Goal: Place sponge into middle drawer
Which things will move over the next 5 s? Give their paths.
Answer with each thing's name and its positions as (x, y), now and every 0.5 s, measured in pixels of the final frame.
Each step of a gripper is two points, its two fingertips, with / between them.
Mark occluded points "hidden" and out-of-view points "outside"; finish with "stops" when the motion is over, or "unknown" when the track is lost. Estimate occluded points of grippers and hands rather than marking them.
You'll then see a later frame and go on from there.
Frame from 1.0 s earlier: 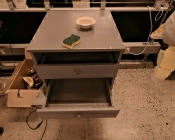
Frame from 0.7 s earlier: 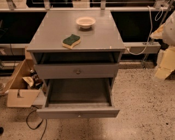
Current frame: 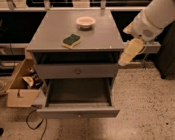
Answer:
green and yellow sponge: (71, 41) (71, 41) (71, 41) (71, 41) (71, 41) (71, 41) (73, 40) (75, 39) (77, 38) (82, 38) (82, 42)
robot gripper: (121, 63)/(124, 31) (104, 54)/(113, 27) (95, 49)/(107, 27) (86, 47)/(97, 27) (72, 45)/(80, 28) (68, 46)/(74, 33) (69, 46)/(72, 35) (72, 46)/(72, 36) (75, 45)/(72, 37) (80, 45)/(78, 37) (81, 49)/(78, 40)

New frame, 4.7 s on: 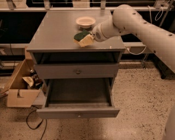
green and yellow sponge: (83, 38) (82, 43) (86, 60) (88, 78) (85, 86) (82, 91) (79, 96) (79, 97) (79, 97) (81, 97) (86, 98)
robot gripper: (81, 45)/(78, 37) (81, 51)/(78, 42) (85, 69)/(81, 59) (88, 86)/(84, 77) (85, 94)/(81, 85) (82, 98)/(79, 90) (78, 102)/(76, 95) (78, 102)/(75, 95) (78, 102)/(76, 95) (78, 102)/(77, 95) (80, 102)/(83, 92)

